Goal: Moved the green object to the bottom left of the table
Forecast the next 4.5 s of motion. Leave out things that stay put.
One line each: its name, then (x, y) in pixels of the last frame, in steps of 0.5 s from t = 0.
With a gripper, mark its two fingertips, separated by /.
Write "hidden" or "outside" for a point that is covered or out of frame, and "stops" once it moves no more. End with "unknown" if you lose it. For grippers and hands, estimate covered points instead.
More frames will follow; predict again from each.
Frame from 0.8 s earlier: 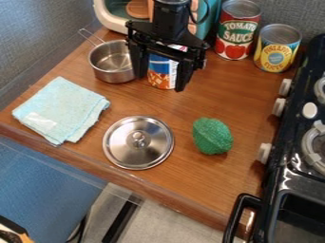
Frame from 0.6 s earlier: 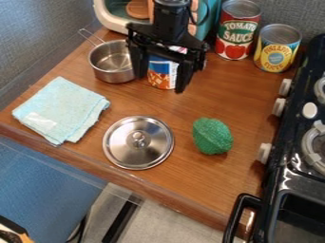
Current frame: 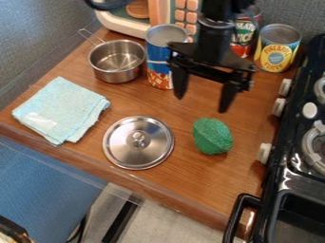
green toy avocado: (212, 136) (212, 136) (211, 139) (210, 141) (161, 120) (96, 98) (50, 98) (49, 97) (48, 105) (48, 105)
black robot gripper: (179, 98)/(222, 113) (192, 116)/(235, 128) (191, 123)/(233, 136) (191, 129)/(230, 145) (139, 110)/(180, 121) (73, 90)/(115, 97) (26, 92)/(66, 96) (25, 88)/(64, 92) (22, 79)/(62, 83) (30, 67)/(69, 75)

